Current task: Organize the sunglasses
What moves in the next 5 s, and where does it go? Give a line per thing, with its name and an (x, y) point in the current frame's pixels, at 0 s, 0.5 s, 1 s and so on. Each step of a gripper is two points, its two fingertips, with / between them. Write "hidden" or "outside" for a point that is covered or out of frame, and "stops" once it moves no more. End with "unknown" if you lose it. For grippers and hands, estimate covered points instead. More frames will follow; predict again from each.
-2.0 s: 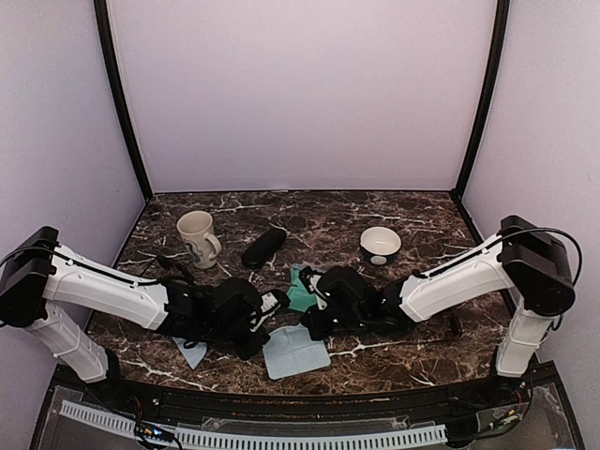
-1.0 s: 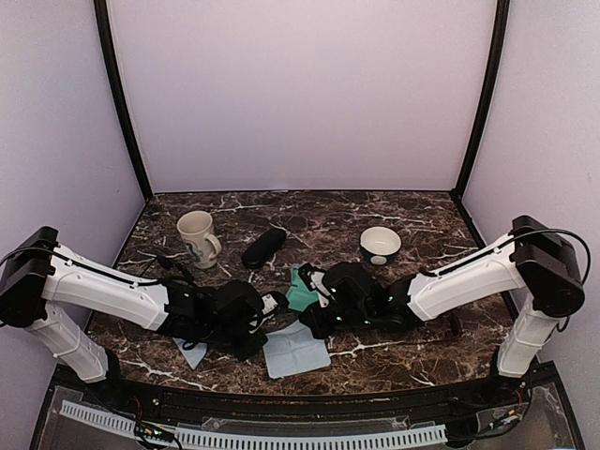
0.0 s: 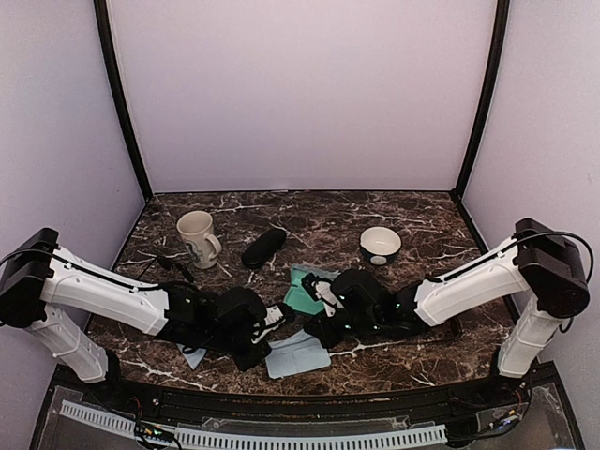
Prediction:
robot's left gripper: (268, 349)/(269, 350) (270, 353)/(270, 354) (271, 359)/(272, 360) (271, 363)/(271, 363) (274, 364)/(274, 365) (276, 366)/(277, 367) (276, 367)/(276, 368) (277, 370)/(277, 370) (276, 369)/(277, 371) (276, 370)/(279, 376) (278, 375)/(280, 381)
robot's right gripper: (305, 328)/(307, 327) (309, 334)/(311, 332) (310, 339)/(312, 338) (314, 346)/(316, 345) (315, 346)/(317, 345) (315, 349)/(317, 348) (316, 345)/(317, 345) (316, 347)/(317, 347) (318, 351)/(319, 350) (317, 356)/(320, 354) (329, 365)/(333, 362)

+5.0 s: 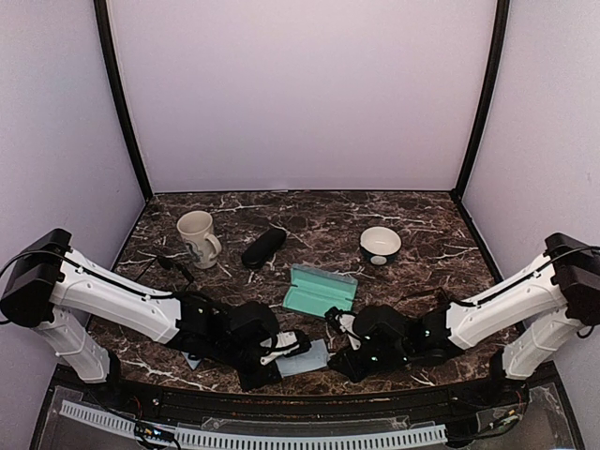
robot's left gripper: (278, 375)/(280, 381) (279, 363)/(282, 372) (281, 366)/(284, 375) (281, 377)/(283, 386) (281, 381)/(283, 389) (280, 345)/(285, 356) (267, 340)/(274, 349) (266, 351)/(273, 360) stops
robot's right gripper: (329, 365)/(333, 362) (322, 353)/(331, 348) (323, 359)/(334, 353) (324, 360)/(335, 354) (329, 359)/(340, 353) (337, 351)/(348, 345) (316, 355)/(325, 349) (321, 343)/(330, 339) (322, 340)/(331, 336) (320, 342)/(328, 339) (317, 341)/(324, 338)

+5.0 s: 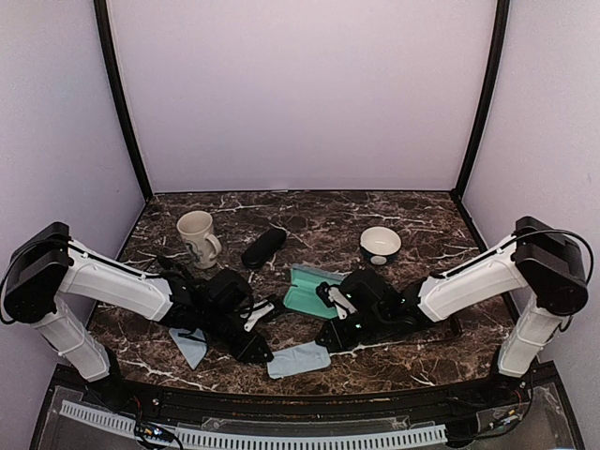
light blue cleaning cloth: (298, 359) (298, 359) (298, 359) (300, 356) (302, 352) (302, 352) (302, 352) (302, 352) (303, 349) (306, 342) (311, 328)
robot's left gripper: (267, 354)/(271, 358) (268, 354)/(271, 357) (269, 355)/(270, 355) (269, 355)/(270, 355) (277, 346)/(278, 346) (276, 347)/(277, 348) (276, 348)/(277, 348) (276, 348)/(277, 348) (276, 347)/(276, 347) (280, 336)/(280, 336) (290, 317)/(290, 318)
robot's right gripper: (317, 341)/(324, 338) (319, 340)/(322, 339) (321, 340)/(322, 340) (322, 332)/(322, 332) (326, 335)/(326, 335) (323, 337)/(329, 334) (321, 336)/(327, 334) (323, 335)/(324, 335) (322, 326)/(322, 326) (327, 327)/(327, 326) (334, 314)/(334, 314)

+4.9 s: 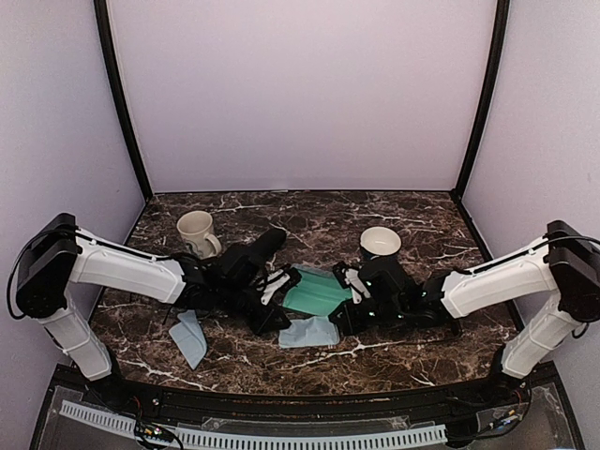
light blue cleaning cloth: (309, 332) (315, 314) (316, 306) stops
robot's left gripper: (287, 324)/(288, 324) (298, 297)/(299, 297) (296, 290)/(297, 290) stops
robot's right gripper: (331, 317)/(331, 317) (341, 304)/(342, 304) (342, 298)/(342, 298) (340, 296)/(340, 296) (340, 297)/(340, 297) (341, 296)/(341, 296) (343, 295)/(343, 295) (343, 294)/(343, 294) (342, 293)/(343, 293) (343, 292)/(344, 292) (340, 299)/(340, 299)

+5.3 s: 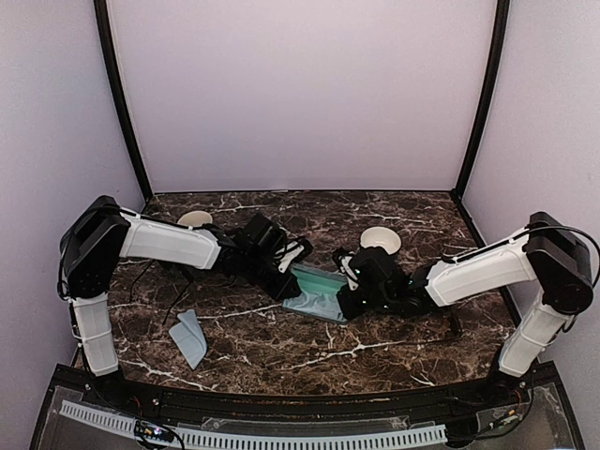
robot's left gripper: (296, 292)/(298, 293) (293, 285)/(298, 289) (292, 285)/(299, 290) (305, 304)/(313, 309) (308, 301)/(316, 306) (302, 302)/(310, 308) (298, 299)/(307, 305) (300, 283)/(309, 290) (261, 274)/(275, 283) (196, 271)/(219, 277) (178, 284)/(195, 287)
robot's right gripper: (338, 297)/(339, 296) (338, 296)/(344, 294) (333, 299)/(341, 295) (328, 311)/(335, 309) (328, 308)/(334, 306) (330, 308)/(336, 307) (332, 307)/(337, 306) (328, 301)/(336, 299) (329, 301)/(340, 296) (310, 307)/(327, 297) (299, 304)/(314, 293)

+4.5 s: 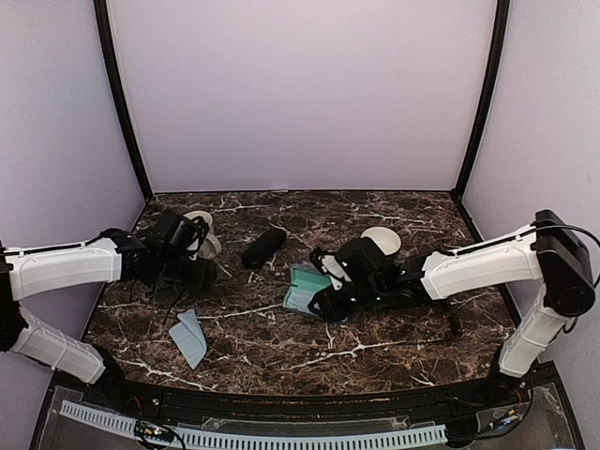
black thin-framed sunglasses: (166, 280) (166, 280) (165, 284) (162, 271) (212, 303) (264, 337) (297, 360) (295, 361) (293, 363) (291, 364) (286, 363)
robot's left gripper: (193, 271)/(215, 276) (179, 286)/(195, 289) (186, 291)/(188, 291) (192, 268)/(193, 269) (276, 337)/(277, 338) (301, 372)/(301, 373) (301, 378)/(301, 379) (296, 379)/(296, 380) (292, 380)/(291, 381) (285, 382)/(285, 383) (280, 372)/(279, 373)
robot's right gripper: (310, 308)/(326, 298) (299, 303)/(314, 293) (299, 306)/(313, 296) (301, 297)/(315, 288) (329, 270)/(346, 263) (330, 285)/(345, 280) (306, 309)/(321, 302) (300, 327)/(312, 319) (303, 325)/(317, 316) (304, 325)/(317, 314) (307, 319)/(315, 314)

